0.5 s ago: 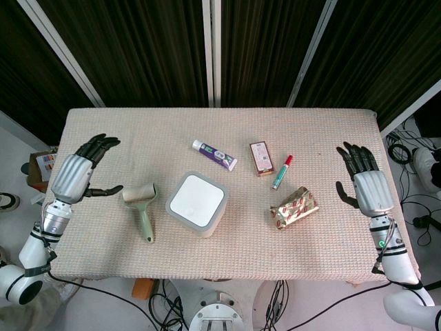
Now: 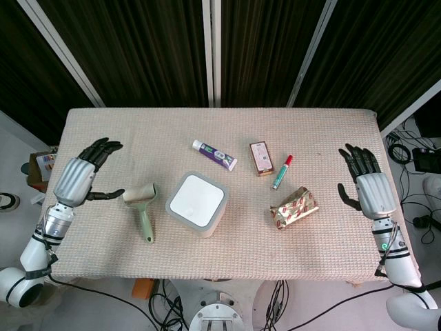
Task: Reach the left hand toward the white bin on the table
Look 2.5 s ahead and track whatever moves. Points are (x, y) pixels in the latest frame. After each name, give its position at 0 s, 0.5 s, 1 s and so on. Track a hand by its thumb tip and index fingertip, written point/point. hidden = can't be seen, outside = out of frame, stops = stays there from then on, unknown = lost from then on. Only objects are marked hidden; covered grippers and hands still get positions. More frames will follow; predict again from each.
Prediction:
left robot hand: (125, 190)/(123, 146) (134, 227)/(142, 185) (156, 245)/(169, 210) (177, 244)/(193, 211) (179, 241)/(195, 208) (176, 236)/(190, 203)
right robot hand: (340, 184)/(339, 150) (355, 207)/(354, 174) (361, 226)/(363, 193) (364, 226)/(366, 194) (365, 225)/(368, 194) (367, 225)/(370, 193)

